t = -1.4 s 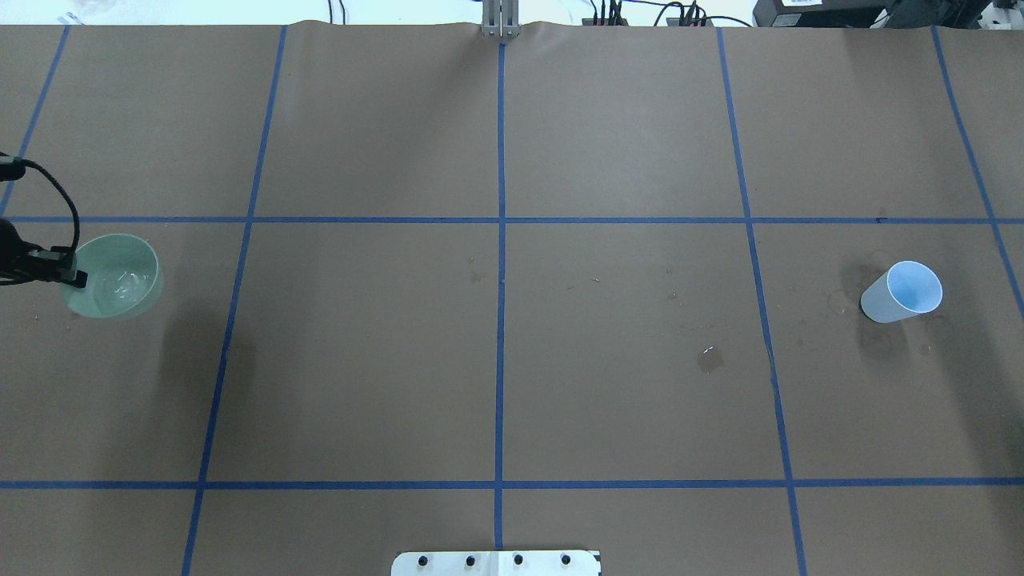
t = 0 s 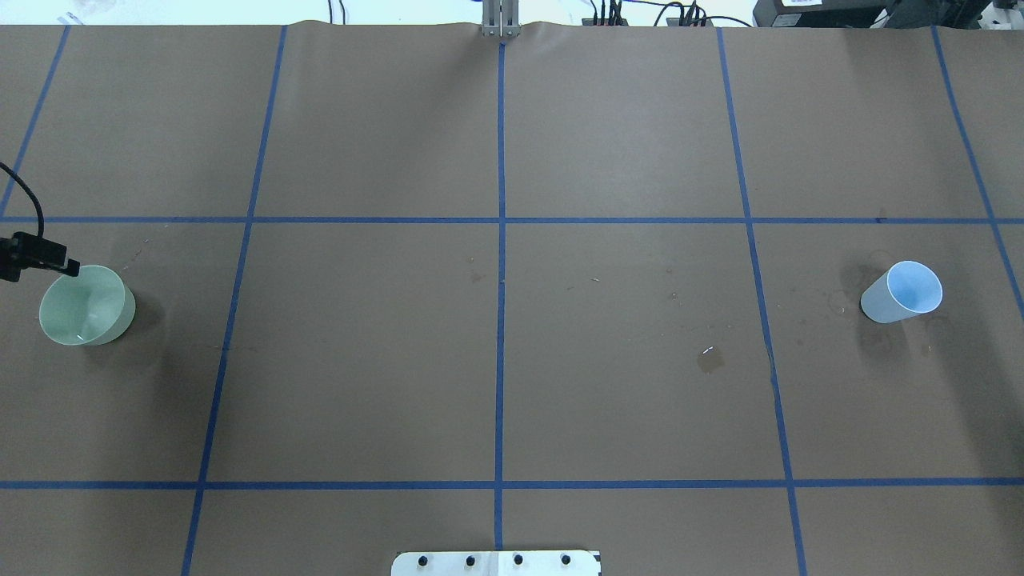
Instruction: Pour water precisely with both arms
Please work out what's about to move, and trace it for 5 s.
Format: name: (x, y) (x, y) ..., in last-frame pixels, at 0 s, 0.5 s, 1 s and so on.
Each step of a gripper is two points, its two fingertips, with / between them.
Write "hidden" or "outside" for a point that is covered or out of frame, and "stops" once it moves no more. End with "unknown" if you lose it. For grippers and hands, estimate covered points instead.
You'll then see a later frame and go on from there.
robot's left gripper: (20, 282)/(74, 279) outside/(50, 226) outside outside outside outside outside stops

